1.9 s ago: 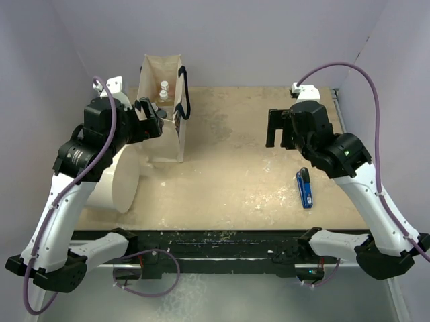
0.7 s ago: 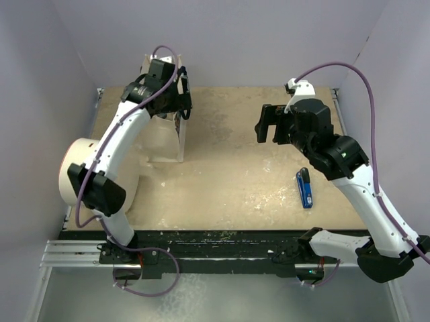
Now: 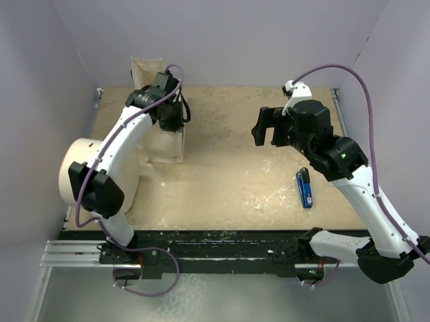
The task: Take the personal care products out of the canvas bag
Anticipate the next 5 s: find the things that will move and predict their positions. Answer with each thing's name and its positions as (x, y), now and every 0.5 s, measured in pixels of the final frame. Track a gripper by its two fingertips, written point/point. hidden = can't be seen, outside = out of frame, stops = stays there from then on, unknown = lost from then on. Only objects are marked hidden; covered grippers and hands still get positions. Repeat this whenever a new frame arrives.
cream canvas bag with dark handles: (161, 113) (184, 140) (192, 153) (199, 164) (199, 164) (201, 165) stops
robot's left gripper: (182, 131)/(183, 131) (207, 167)/(207, 167) (202, 178)/(224, 180) (170, 178)/(198, 175) (167, 201)/(193, 192) (169, 216)/(193, 206) (174, 219)/(196, 208) (174, 221)/(198, 212) (172, 221)/(195, 212) stops
robot's right gripper: (254, 129)/(281, 126) (245, 134)/(271, 131) (237, 137)/(261, 132) (214, 155)/(231, 146) (214, 183)/(227, 173) (218, 196)/(232, 189) (222, 192)/(239, 183) (207, 164)/(221, 148) (196, 174)/(205, 159) (201, 178)/(208, 163) (199, 185)/(204, 171)

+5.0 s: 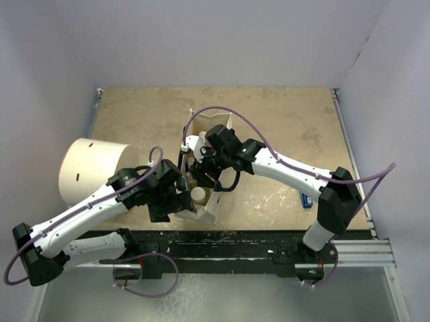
clear bottle with yellow label and dark cap: (200, 179) hidden (201, 178) (205, 172) (203, 152) (213, 131) (236, 103) (271, 95) (283, 111) (270, 121) (270, 121)
robot's left gripper: (169, 220)/(193, 212) (168, 220)/(192, 211) (164, 218)/(189, 209) (163, 214)/(188, 205) (157, 202)/(183, 192) (150, 182)/(177, 174) (153, 155)/(183, 154) (155, 145)/(184, 150) (162, 139)/(191, 142) (160, 131)/(190, 132) (155, 136)/(185, 137)
robot's right gripper: (198, 185)/(203, 171) (193, 187)/(197, 174) (197, 183)/(202, 172) (200, 168)/(210, 161) (206, 139)/(216, 140) (218, 116)/(225, 122) (247, 91)/(250, 100) (280, 84)/(285, 95) (287, 100)/(297, 105) (268, 113)/(279, 113) (264, 108)/(283, 107)

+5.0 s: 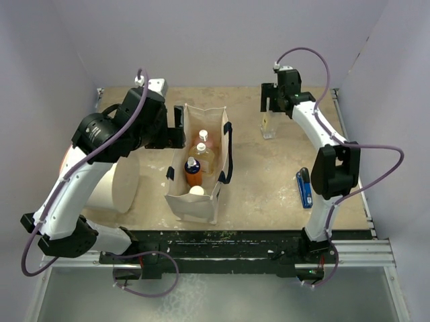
pale green bottle with white cap: (197, 195) (197, 195) (197, 195) (197, 195) (196, 197) (196, 197) (195, 197) (195, 196) (199, 189) (203, 179) (208, 168)
robot's left gripper: (154, 137)/(184, 137) (156, 167)/(185, 166) (155, 189)/(183, 186) (156, 198)/(182, 195) (163, 208)/(187, 205) (164, 210)/(187, 208) (162, 211)/(186, 209) (160, 209)/(185, 207) (157, 207)/(182, 204) (157, 204)/(182, 201) (157, 200)/(183, 197)
robot's right gripper: (264, 107)/(283, 106) (230, 107)/(250, 101) (196, 165)/(206, 152) (199, 199)/(202, 177) (198, 210)/(196, 186) (197, 210)/(198, 183) (193, 211)/(193, 188) (193, 206)/(194, 187) (194, 197)/(199, 180) (195, 178)/(206, 166) (201, 160)/(213, 155)

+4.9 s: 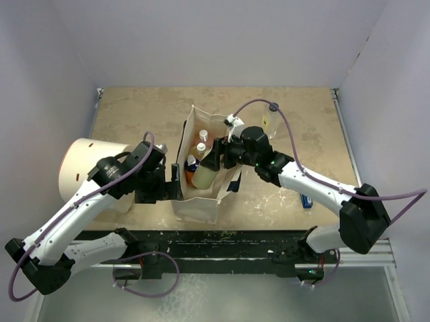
pale green bottle with white cap: (207, 170) (214, 154) (241, 119) (268, 132) (281, 140) (277, 143) (277, 144) (277, 144) hidden (277, 144) (277, 144)
robot's left gripper: (157, 201)/(183, 198) (153, 190)/(179, 185) (151, 173)/(178, 169) (150, 164)/(178, 165) (150, 156)/(178, 160) (148, 156)/(177, 160) (147, 156)/(176, 159) (150, 165)/(179, 166) (154, 188)/(181, 188) (160, 206)/(184, 205) (161, 208)/(185, 206)
robot's right gripper: (201, 162)/(213, 157) (211, 141)/(222, 140) (241, 105)/(256, 109) (269, 118)/(289, 119) (276, 133)/(294, 135) (272, 133)/(289, 134) (270, 133)/(293, 134) (269, 125)/(293, 123) (214, 135)/(230, 119) (203, 179)/(209, 158) (195, 182)/(201, 162)

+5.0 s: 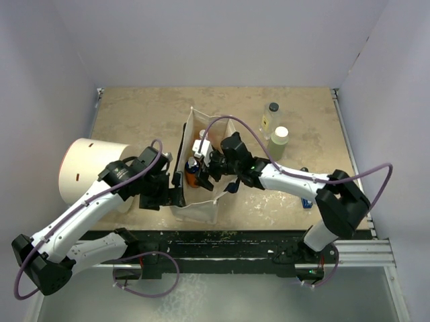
orange pump bottle with blue top: (193, 173) (192, 174) (192, 173) (191, 170) (195, 159) (225, 124) (256, 149) (276, 161) (283, 158) stops
robot's left gripper: (161, 208)/(185, 206) (159, 204)/(184, 202) (157, 201)/(182, 200) (157, 201)/(183, 197) (158, 199)/(183, 195) (158, 187)/(183, 180) (158, 180)/(184, 173) (157, 176)/(183, 171) (153, 173)/(180, 169) (152, 172)/(179, 167) (147, 174)/(173, 167)
robot's right gripper: (194, 182)/(201, 162) (186, 181)/(193, 161) (184, 174)/(188, 162) (185, 174)/(189, 161) (189, 162)/(194, 148) (216, 126)/(227, 113) (266, 129)/(282, 123) (272, 151)/(286, 149) (278, 149)/(292, 149) (277, 149)/(291, 149) (274, 145)/(294, 144)

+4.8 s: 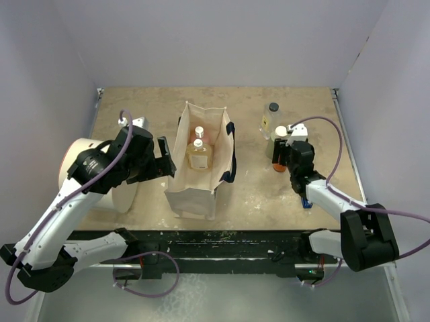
robot's left gripper: (148, 174)/(175, 167) (151, 180)/(177, 172) (154, 188)/(179, 179) (149, 189)/(175, 180) (146, 176)/(173, 169) (143, 171)/(171, 167) (141, 170)/(169, 168) (140, 169)/(168, 168) (140, 169)/(169, 167) (140, 169)/(169, 167) (142, 173)/(169, 168)
robot's right gripper: (275, 149)/(291, 149) (275, 140)/(300, 140) (257, 124)/(280, 116) (198, 127)/(214, 107) (192, 142)/(204, 120) (199, 154)/(203, 129) (201, 162)/(203, 139) (199, 168)/(200, 147) (191, 168)/(193, 150) (191, 164)/(193, 154) (190, 159)/(194, 149)

